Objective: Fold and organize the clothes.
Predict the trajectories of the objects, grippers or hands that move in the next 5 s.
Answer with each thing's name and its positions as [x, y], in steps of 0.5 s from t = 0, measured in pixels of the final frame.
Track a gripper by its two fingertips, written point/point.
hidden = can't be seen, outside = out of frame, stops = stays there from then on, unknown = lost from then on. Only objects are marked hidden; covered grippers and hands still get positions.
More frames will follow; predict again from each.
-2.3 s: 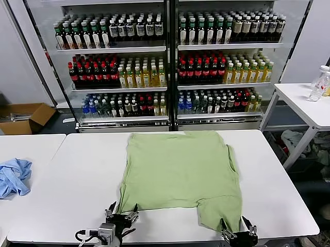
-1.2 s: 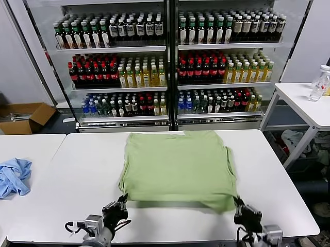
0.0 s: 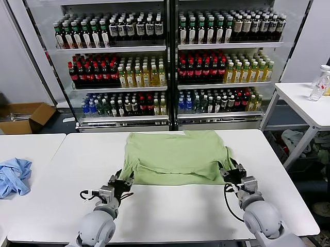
light green shirt: [177, 159] [177, 159] [177, 160] [180, 172] [181, 183] [180, 184] [180, 184] [179, 183] [179, 183] [180, 186] [181, 191]
robot's left gripper: [122, 170]/[134, 171] [118, 174]/[132, 175] [124, 177]/[126, 178] [124, 192]/[125, 192] [108, 198]/[116, 199] [104, 176]/[124, 177] [113, 157]/[132, 159] [117, 156]/[129, 157] [131, 160]/[133, 160] [129, 154]/[130, 154] [128, 167]/[129, 167]
robot's right gripper: [237, 164]/[222, 167] [237, 176]/[223, 178] [231, 181]/[229, 181] [239, 196]/[237, 197] [250, 184]/[237, 187] [238, 155]/[219, 157] [223, 142]/[207, 143] [212, 143]/[203, 144] [208, 143]/[206, 143] [218, 135]/[217, 135] [231, 160]/[229, 160]

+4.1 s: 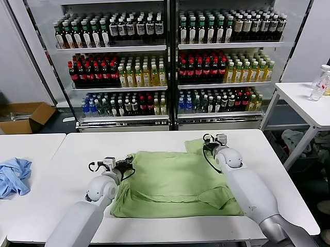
light green shirt: [179, 183] [180, 187] [181, 192] [182, 194] [183, 194] [182, 192] [168, 191] [139, 190] [133, 190] [133, 190] [130, 190]
robot's left gripper: [132, 159]/[133, 159] [128, 154]/[129, 154] [129, 171]/[130, 171] [122, 178]/[129, 179] [115, 191]/[134, 193] [120, 192]/[130, 192] [116, 188]/[117, 188] [78, 183]/[80, 183] [69, 175]/[82, 172] [68, 179]/[89, 175] [71, 185]/[84, 183]
robot's right gripper: [208, 140]/[207, 140] [220, 137]/[219, 137] [233, 168]/[231, 168] [239, 189]/[229, 189] [248, 198]/[226, 199] [250, 201]/[228, 203] [255, 200]/[232, 202] [252, 199]/[230, 200] [253, 200]/[230, 201] [254, 198]/[232, 199] [254, 197]/[232, 198]

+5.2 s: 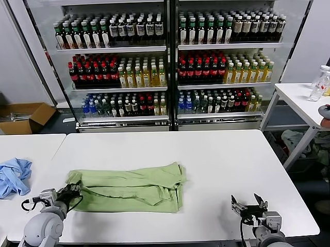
light green shirt: [128, 189] [120, 187] [112, 185] [130, 186] [131, 187] [131, 187] [128, 187] [124, 185] [116, 178] [108, 170] [148, 173]
robot's left gripper: [73, 184]/[82, 182] [55, 167]/[56, 167] [84, 154]/[85, 154] [137, 165]/[138, 164] [130, 165]/[143, 164] [97, 177]/[116, 175] [100, 183]/[109, 181] [102, 179]/[103, 178] [59, 157]/[59, 157] [110, 150]/[111, 149] [168, 154]/[169, 153]
robot's right gripper: [254, 196]/[232, 197] [255, 194]/[233, 195] [253, 197]/[231, 198] [253, 195]/[231, 196] [250, 194]/[228, 195] [249, 193]/[227, 194] [251, 193]/[230, 194] [253, 193]/[231, 193] [251, 190]/[228, 191] [250, 188]/[228, 189] [247, 184]/[225, 185]

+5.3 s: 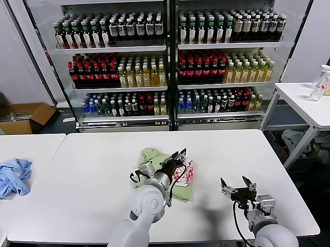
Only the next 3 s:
robot's left gripper: [179, 152]/[185, 149] [139, 149]/[154, 142] [102, 163]/[119, 155] [96, 168]/[114, 159] [94, 169]/[112, 161] [93, 166]/[114, 161] [91, 163]/[114, 161]
robot's right gripper: [242, 179]/[221, 180] [214, 172]/[195, 172] [192, 168]/[180, 168] [198, 159]/[196, 159] [199, 158]/[194, 159] [220, 151]/[202, 154] [232, 158]/[209, 161]

